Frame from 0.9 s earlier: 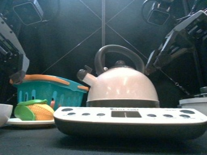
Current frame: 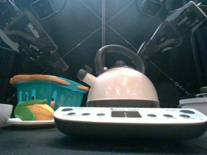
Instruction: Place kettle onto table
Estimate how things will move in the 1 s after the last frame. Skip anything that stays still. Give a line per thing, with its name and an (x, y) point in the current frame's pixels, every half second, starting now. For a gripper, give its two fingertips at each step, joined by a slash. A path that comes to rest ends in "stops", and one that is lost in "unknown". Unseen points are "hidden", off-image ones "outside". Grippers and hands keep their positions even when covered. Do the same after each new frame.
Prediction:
cream kettle with gray handle: (121, 82) (120, 82) (124, 71)
left gripper: (57, 49)/(67, 69) (65, 54)/(73, 73) (67, 58)/(74, 76)
right gripper: (137, 62)/(136, 58) (125, 63)/(126, 61) (126, 53)/(127, 51)

